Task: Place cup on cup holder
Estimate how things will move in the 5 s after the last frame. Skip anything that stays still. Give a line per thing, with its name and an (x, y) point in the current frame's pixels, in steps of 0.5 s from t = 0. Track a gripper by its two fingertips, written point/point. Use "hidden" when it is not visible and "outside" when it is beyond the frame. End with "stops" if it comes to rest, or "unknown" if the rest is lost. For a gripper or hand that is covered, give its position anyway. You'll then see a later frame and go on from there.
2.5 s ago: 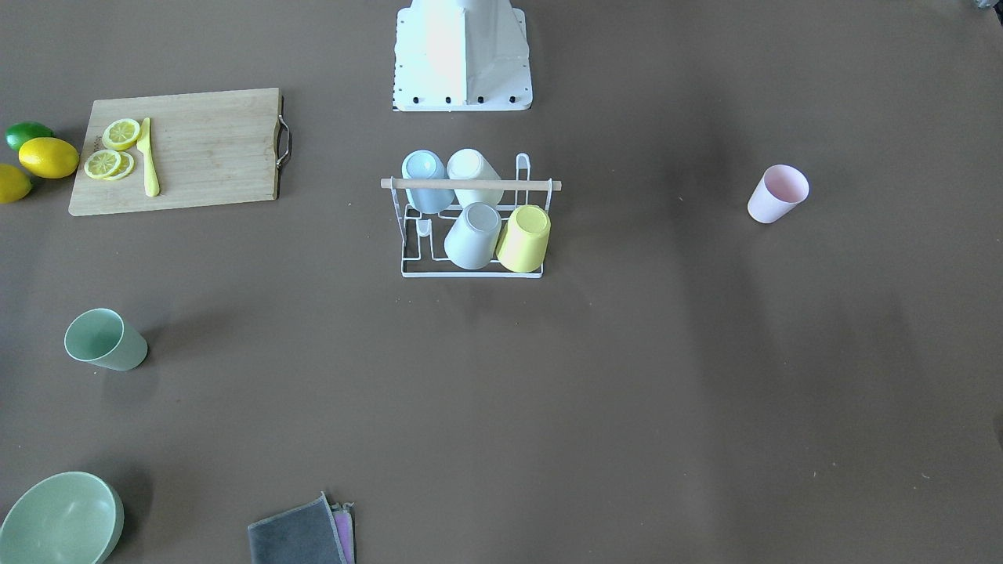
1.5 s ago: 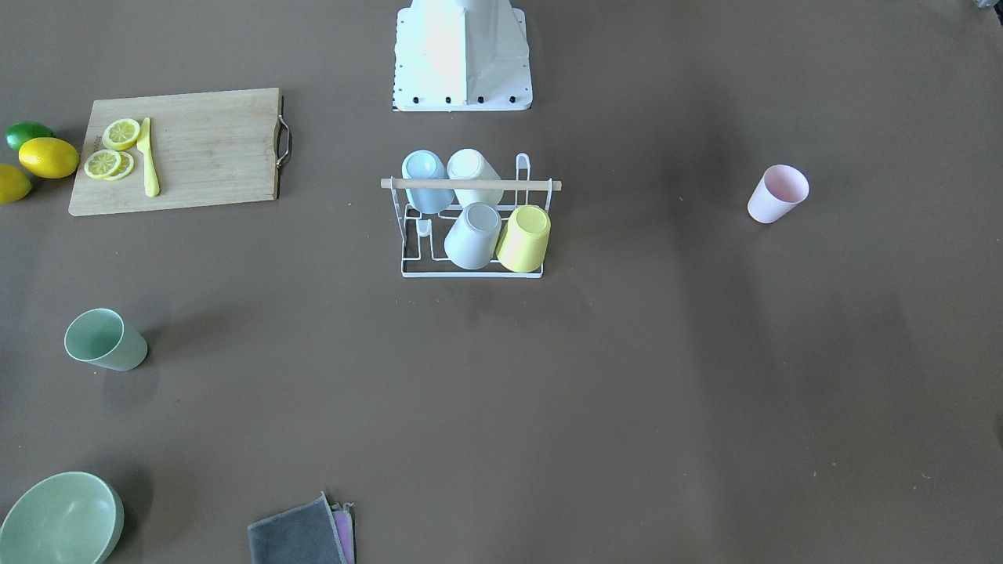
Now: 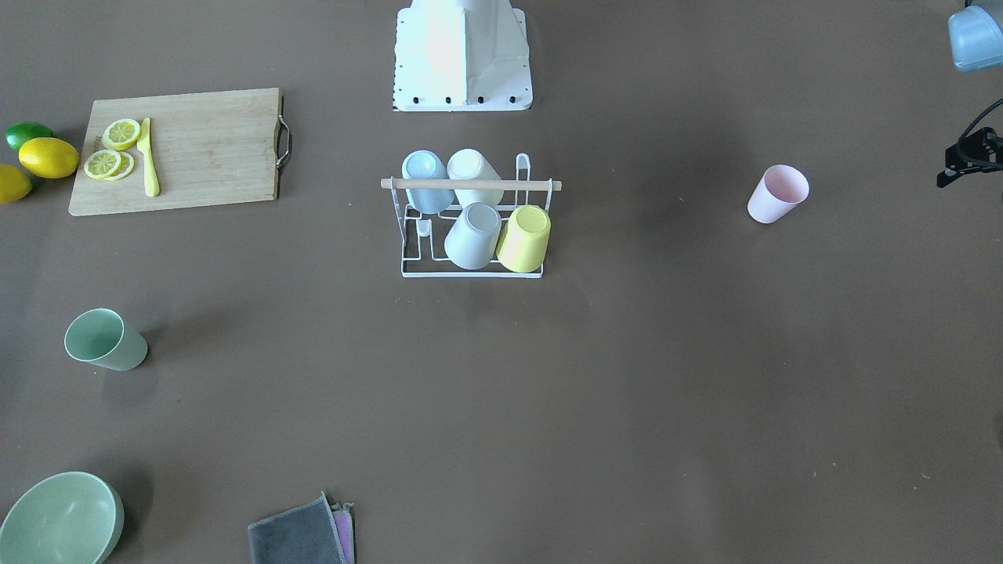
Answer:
robot's left gripper: (1001, 196)/(941, 181) (977, 203)/(910, 187) (951, 199)/(881, 177) (914, 208)/(860, 166) (864, 216)/(830, 168) (800, 203)/(780, 154) (773, 197)/(754, 152) (762, 199)/(744, 157) (768, 209)/(750, 168) (773, 217)/(756, 177) (786, 216)/(768, 176)
robot's right gripper: outside outside outside (6, 282)/outside (84, 298)/(15, 323) (125, 302)/(61, 328) (141, 310)/(79, 336) (158, 320)/(92, 348) (148, 317)/(83, 347) (131, 345)/(64, 378) (128, 334)/(63, 366)

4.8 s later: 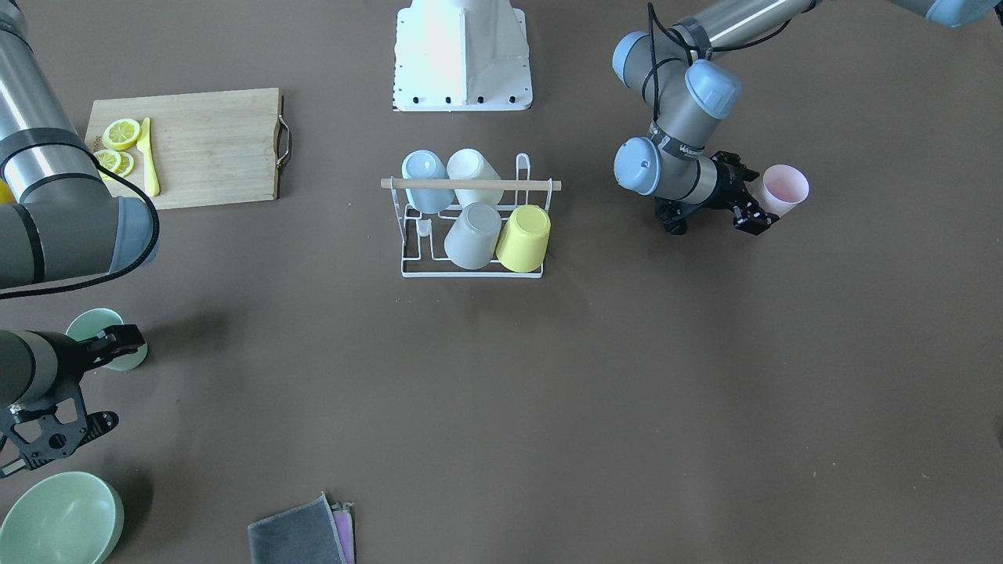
pink cup: (777, 193) (782, 191) (789, 190) (807, 200) (826, 209) (836, 222) (828, 240) (821, 259) (804, 267) (770, 254) (736, 242)
robot's left gripper: (779, 218)/(762, 178) (797, 209)/(779, 169) (802, 207)/(784, 167) (811, 208)/(793, 172) (838, 210)/(821, 179) (874, 245)/(851, 213) (876, 277)/(847, 246) (852, 294)/(824, 262) (831, 303)/(802, 271) (795, 302)/(766, 270) (750, 285)/(725, 251)
robot's right gripper: (126, 344)/(60, 376) (139, 325)/(73, 358) (141, 325)/(78, 359) (148, 322)/(89, 360) (147, 321)/(92, 364) (149, 318)/(98, 364) (145, 316)/(99, 364) (140, 318)/(97, 368) (140, 316)/(99, 366) (138, 316)/(100, 365) (130, 316)/(100, 357)

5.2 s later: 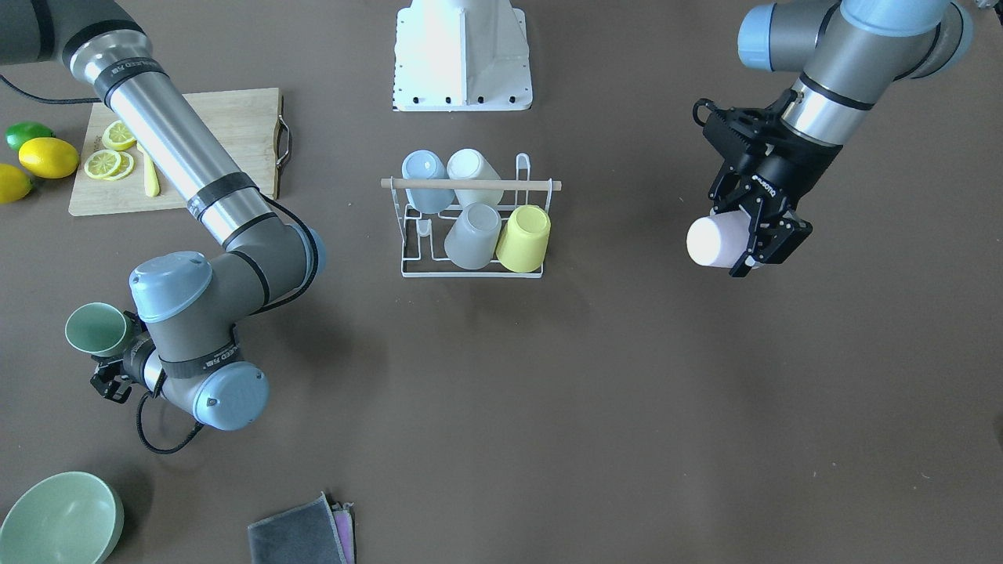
pink cup: (724, 238) (667, 170) (610, 103) (566, 80) (532, 94) (521, 107) (523, 120) (523, 131) (523, 141) (526, 158) (528, 176)
green cup: (103, 334) (147, 359) (190, 384) (236, 389) (283, 380) (319, 353) (349, 317) (377, 280) (404, 243) (420, 225) (433, 211)
robot's left gripper: (733, 275)/(708, 241) (684, 227)/(664, 194) (592, 137)/(584, 104) (540, 89)/(537, 59) (509, 117)/(503, 87) (502, 132)/(496, 102) (506, 145)/(497, 115) (511, 163)/(499, 133) (510, 169)/(499, 139) (510, 168)/(497, 132) (512, 169)/(497, 129)
robot's right gripper: (128, 317)/(100, 355) (121, 327)/(91, 368) (197, 363)/(168, 404) (261, 380)/(229, 423) (313, 363)/(285, 415) (342, 337)/(314, 390) (368, 296)/(345, 346) (416, 249)/(395, 300) (429, 222)/(407, 269) (446, 211)/(423, 253) (458, 196)/(438, 238)

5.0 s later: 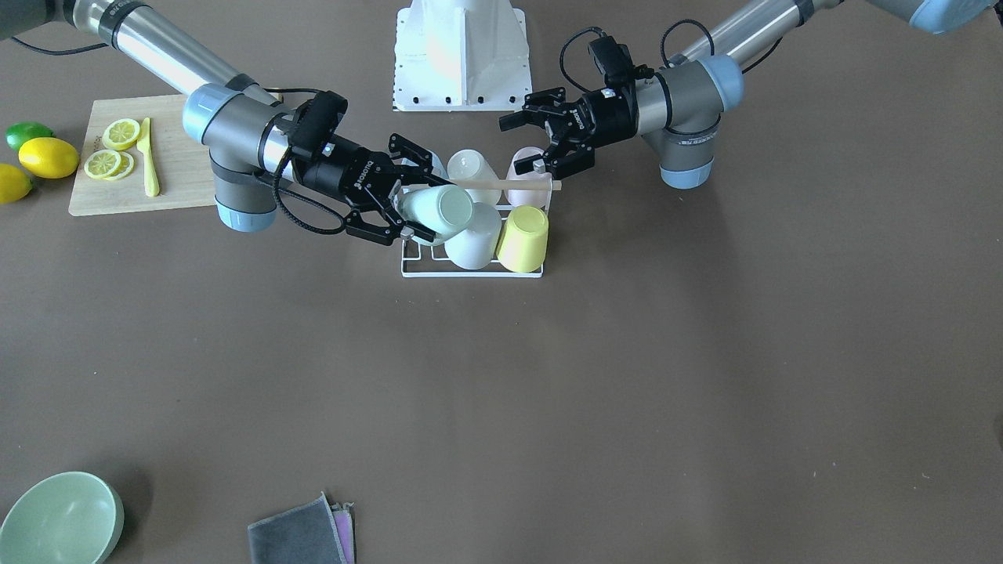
green cup: (434, 210) (430, 208) (426, 206) (422, 206) (418, 207) (418, 216) (421, 230) (423, 245) stops
robot's left gripper: (512, 169)/(497, 129) (514, 168)/(499, 128) (555, 183)/(533, 143) (640, 245)/(605, 204) (705, 285)/(663, 248) (774, 304)/(724, 277) (809, 309)/(754, 283) (904, 309)/(838, 284) outside/(967, 267) outside outside
robot's right gripper: (458, 196)/(438, 237) (451, 192)/(435, 234) (448, 189)/(436, 230) (437, 190)/(424, 231) (437, 187)/(424, 231) (423, 176)/(404, 234) (341, 210)/(319, 269) (263, 267)/(224, 318) (176, 298)/(121, 334) (92, 312)/(28, 334) outside

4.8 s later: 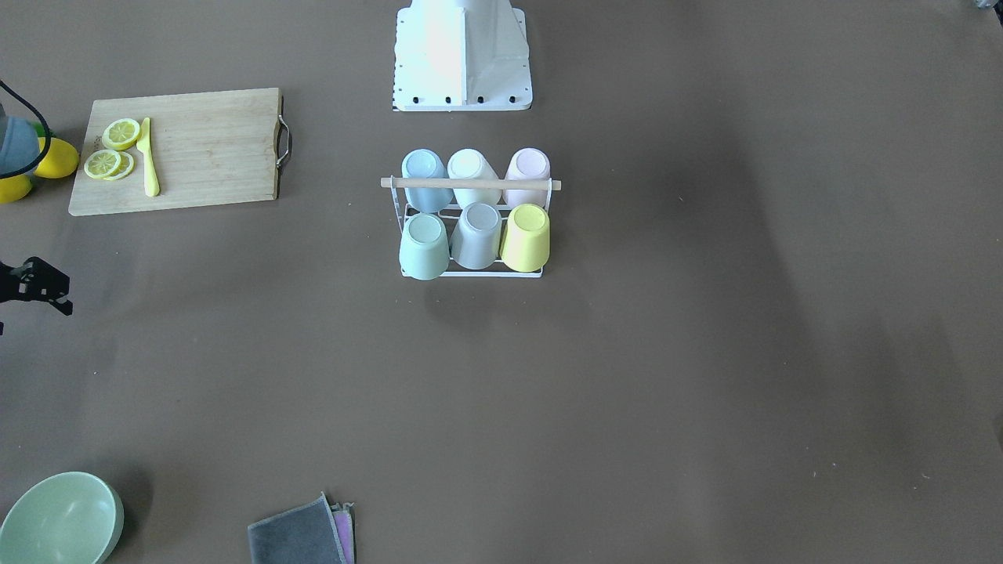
robot's right gripper: (43, 310)/outside outside outside outside outside outside outside outside outside outside outside

